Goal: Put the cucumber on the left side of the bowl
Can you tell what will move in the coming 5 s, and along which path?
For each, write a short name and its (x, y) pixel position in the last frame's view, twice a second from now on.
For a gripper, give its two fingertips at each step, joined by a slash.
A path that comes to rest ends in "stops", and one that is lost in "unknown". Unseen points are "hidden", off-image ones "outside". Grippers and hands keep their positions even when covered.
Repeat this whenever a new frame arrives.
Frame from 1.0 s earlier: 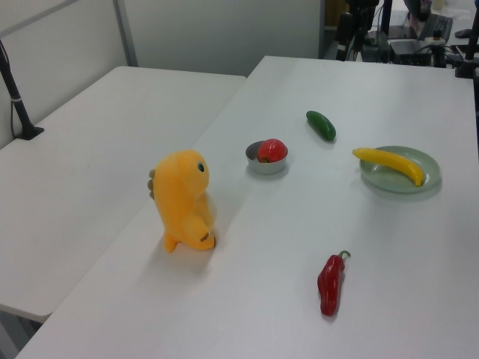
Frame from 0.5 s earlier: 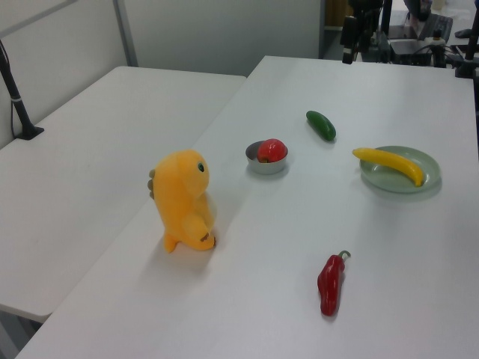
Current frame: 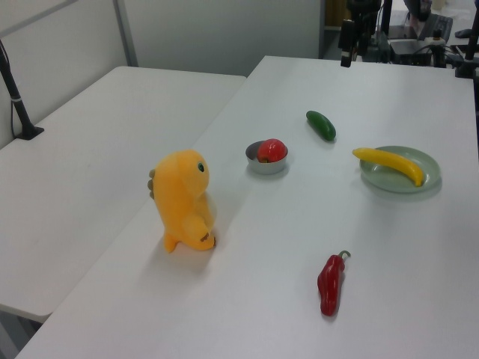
green cucumber: (321, 126) (321, 126) (321, 126) (321, 126) (321, 126) (321, 126) (321, 126) (325, 124) (324, 123) (296, 105) (273, 117)
gripper: (361, 56)/(345, 67) (360, 60)/(345, 71) (357, 78)/(344, 90) (343, 88)/(320, 96) (345, 87)/(318, 91) (340, 108)/(314, 112) (341, 120)/(317, 125) (338, 127)/(323, 132) (335, 128)/(322, 131) (306, 112)/(294, 115) (280, 117)/(269, 123)

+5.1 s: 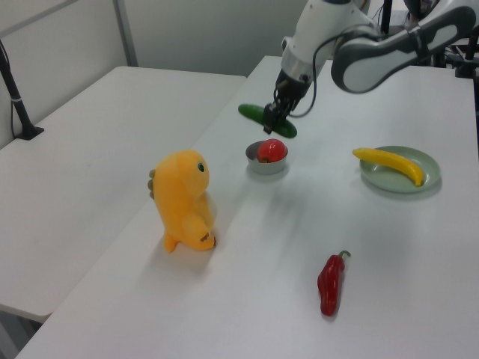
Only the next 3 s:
green cucumber: (268, 120) (274, 161) (278, 176) (279, 181) stops
gripper: (277, 125)/(268, 131) (283, 163)/(277, 173) (288, 174)/(283, 185) (287, 160)/(277, 178) (292, 141)/(280, 161) (321, 105)/(308, 125) (351, 63)/(336, 78)

